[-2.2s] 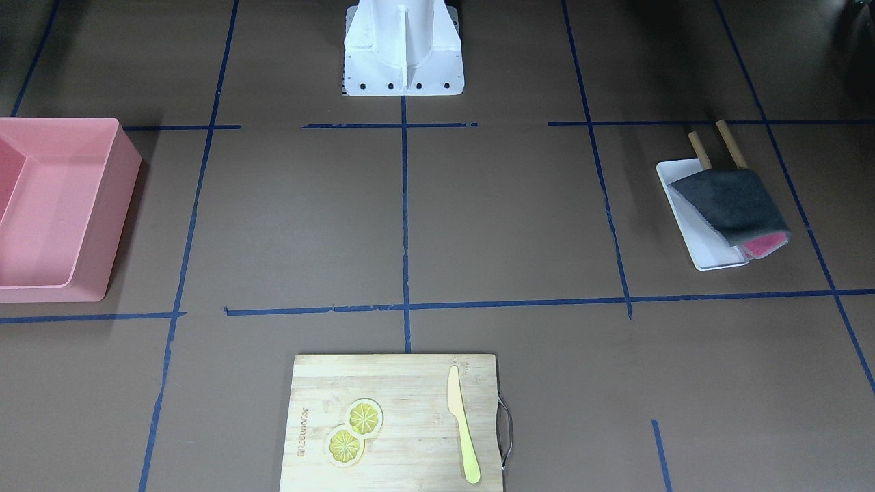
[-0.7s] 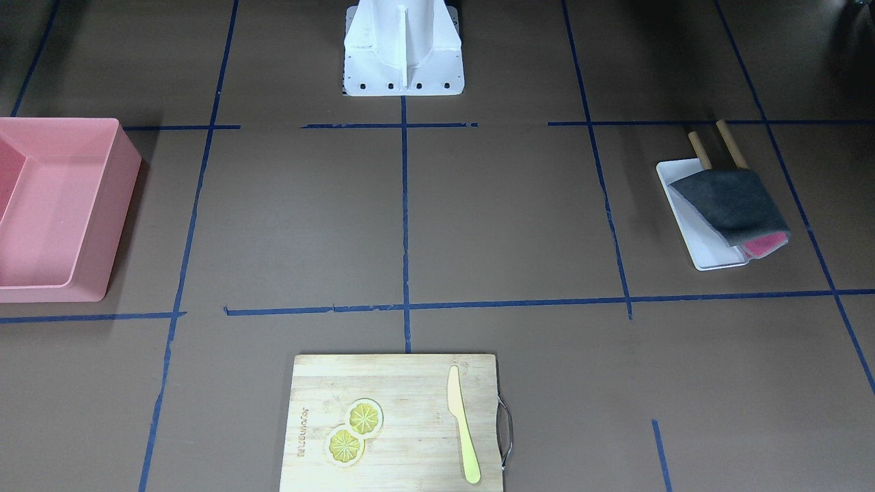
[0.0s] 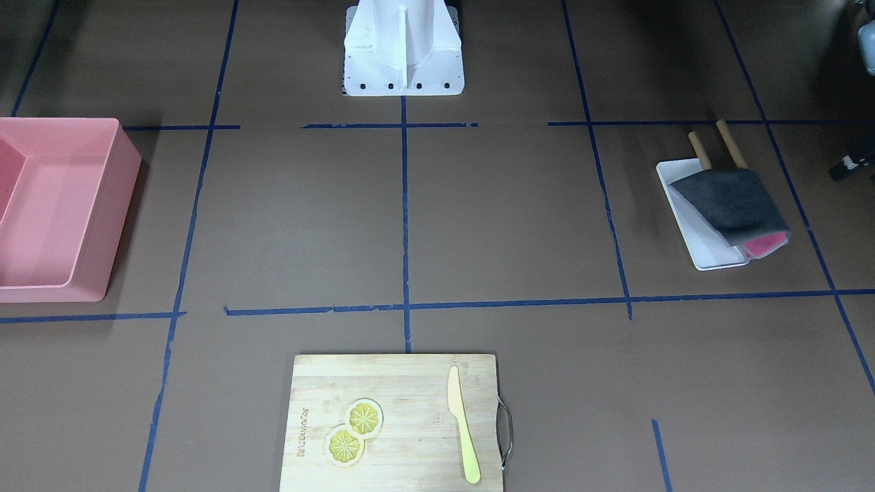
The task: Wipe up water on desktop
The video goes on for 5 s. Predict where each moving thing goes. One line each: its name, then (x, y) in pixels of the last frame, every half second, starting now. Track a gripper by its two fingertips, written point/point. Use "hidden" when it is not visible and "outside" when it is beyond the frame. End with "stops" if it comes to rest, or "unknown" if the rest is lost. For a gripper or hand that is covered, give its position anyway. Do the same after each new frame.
grey and pink cloth: (734, 209) (734, 209) (734, 209) (734, 209) (734, 209) (734, 209) (742, 207) (742, 210) (734, 217) (725, 223) (680, 228)
robot's left gripper: (849, 192)/(813, 186) (803, 209)/(769, 205) (782, 212)/(751, 209) (772, 212)/(749, 209) (771, 210)/(750, 208) (766, 208)/(753, 207) (761, 204)/(759, 204) (794, 196)/(793, 196) (811, 200)/(810, 200) (792, 217)/(791, 218) (692, 226)/(691, 226)
robot's right gripper: outside outside outside outside outside outside outside outside outside (94, 208)/(30, 235) (208, 203)/(142, 233)

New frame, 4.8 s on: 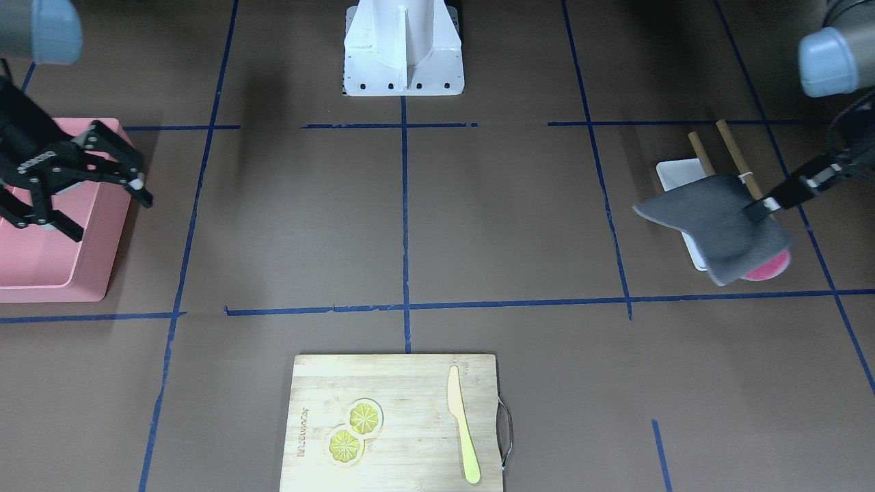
grey and pink cloth: (720, 227) (630, 230) (539, 233) (473, 225) (436, 205) (406, 188) (401, 183) stops
robot's left gripper: (745, 222)/(744, 222) (626, 229)/(625, 230) (530, 229)/(529, 229) (474, 214)/(473, 214) (434, 190)/(433, 190) (403, 166)/(402, 167) (395, 158)/(393, 158) (396, 159)/(394, 160) (397, 161)/(396, 161) (405, 156)/(388, 160) (420, 149)/(384, 157)
robot's right gripper: (148, 204)/(84, 235) (277, 194)/(212, 221) (343, 169)/(284, 196) (389, 148)/(337, 173) (399, 142)/(351, 165) (402, 140)/(355, 163) (403, 140)/(356, 163) (394, 151)/(371, 163) (384, 156)/(382, 157) stops

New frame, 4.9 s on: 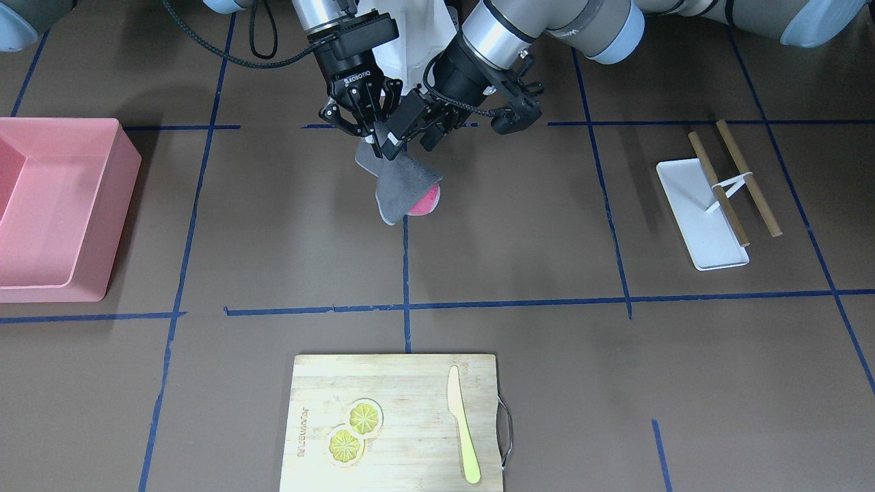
grey and pink cloth: (399, 179) (386, 177) (367, 178) (336, 188) (291, 200) (251, 218) (238, 229) (248, 222) (263, 215) (290, 208) (277, 219)
robot's left gripper: (419, 149)/(383, 157) (451, 164)/(418, 174) (588, 207)/(550, 211) (738, 204)/(685, 205) (824, 184)/(764, 184) outside/(819, 169) outside/(827, 166) outside/(827, 167) outside/(836, 168) outside outside
robot's right gripper: (385, 155)/(384, 156) (376, 155)/(374, 155) (363, 153)/(361, 154) (334, 161)/(332, 162) (283, 172)/(282, 173) (232, 194)/(230, 195) (223, 209)/(222, 210) (256, 192)/(254, 192) (286, 186)/(285, 186) (311, 188)/(310, 189) (326, 185)/(324, 185)

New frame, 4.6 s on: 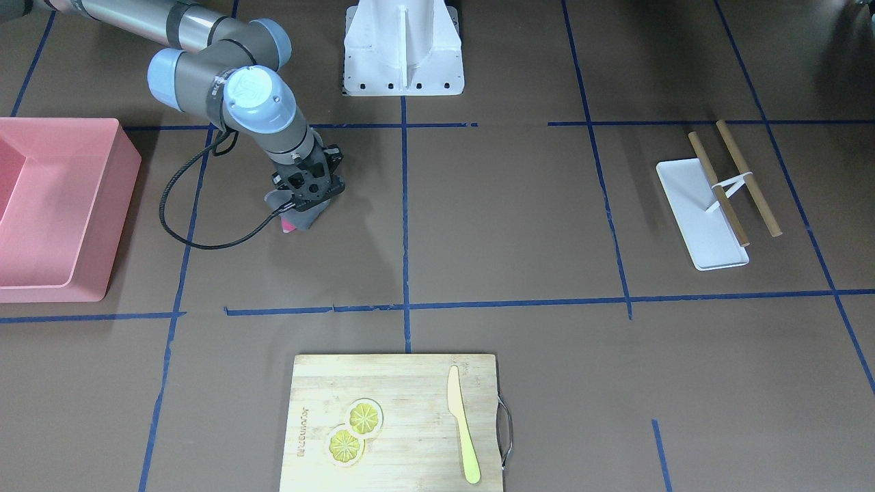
grey and pink cloth: (298, 206) (269, 223) (241, 240) (226, 251) (269, 235) (313, 218) (346, 203) (282, 201) (190, 189) (59, 163) (26, 173)
robot's right gripper: (320, 184)/(319, 185) (319, 192)/(318, 193) (268, 230)/(267, 230) (221, 256)/(219, 256) (263, 240)/(261, 240) (332, 203)/(331, 204) (350, 175)/(348, 176) (308, 176)/(306, 176) (194, 164)/(192, 165) (51, 139)/(48, 140) outside

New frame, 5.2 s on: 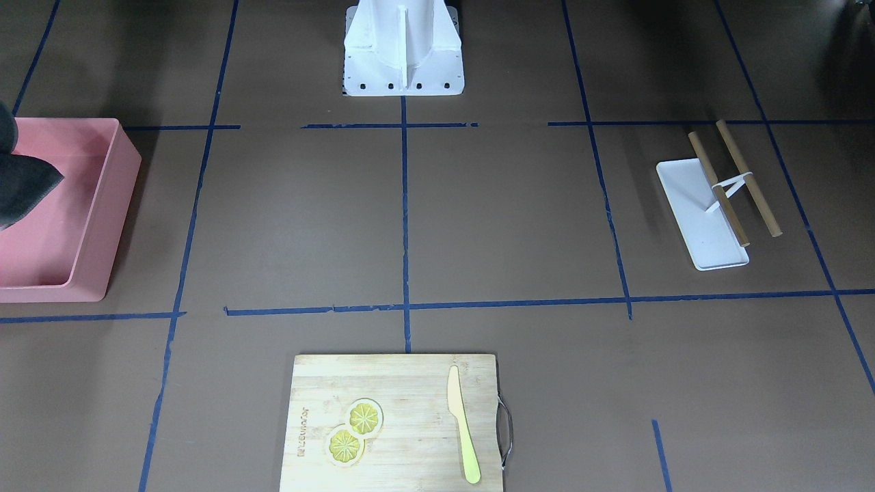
grey and pink cloth: (14, 178) (44, 210) (56, 223) stops

